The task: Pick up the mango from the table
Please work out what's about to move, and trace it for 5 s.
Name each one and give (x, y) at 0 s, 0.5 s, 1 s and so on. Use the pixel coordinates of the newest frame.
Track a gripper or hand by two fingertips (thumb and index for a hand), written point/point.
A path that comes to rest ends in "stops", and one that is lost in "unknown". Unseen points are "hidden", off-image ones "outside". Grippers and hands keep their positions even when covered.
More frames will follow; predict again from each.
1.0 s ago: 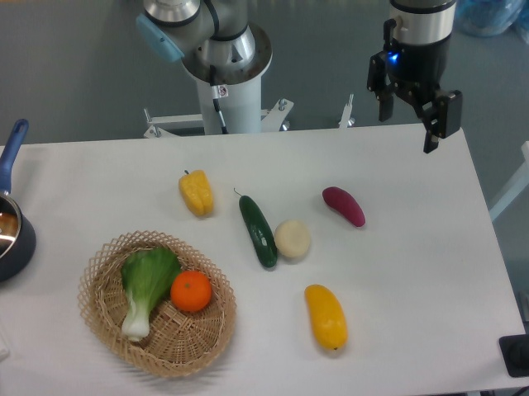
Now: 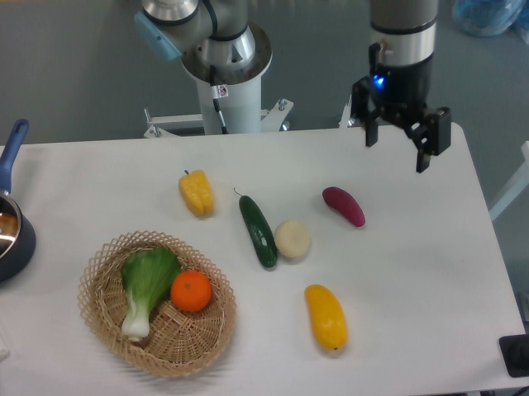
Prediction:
yellow mango: (326, 317) (326, 317) (326, 317) (326, 317) (326, 317) (326, 317) (326, 317) (326, 317) (328, 318) (358, 315) (346, 305)
wicker basket: (157, 303) (157, 303) (157, 303) (157, 303) (157, 303) (150, 304) (158, 294) (167, 284) (188, 282) (207, 280) (207, 280)
green bok choy: (147, 288) (147, 288) (147, 288) (147, 288) (147, 288) (145, 287) (164, 275) (184, 262) (205, 262) (224, 262) (224, 262)
orange fruit: (191, 291) (191, 291) (191, 291) (191, 291) (191, 291) (185, 298) (188, 302) (192, 305) (211, 305) (228, 304) (228, 304)
dark green cucumber: (258, 231) (258, 231) (258, 231) (258, 231) (258, 231) (258, 231) (258, 231) (258, 231) (258, 231) (270, 229) (270, 229)
round cream bun: (292, 238) (292, 238) (292, 238) (292, 238) (292, 238) (292, 238) (292, 238) (292, 238) (292, 238) (306, 233) (306, 233)
human hand: outside outside outside outside (179, 384)/(196, 378) (152, 379)/(167, 373) (139, 358)/(141, 351) (126, 337)/(114, 329) (141, 335)/(131, 323) (63, 380)/(74, 368) outside
gripper: (422, 167)/(376, 143) (386, 210)/(331, 196) (364, 251)/(309, 246) (358, 287)/(307, 287) (354, 303)/(307, 302) (357, 314)/(311, 313) (355, 316)/(309, 315) (348, 320)/(310, 319) (339, 321)/(322, 321) (365, 316)/(345, 316) (352, 305)/(327, 302)

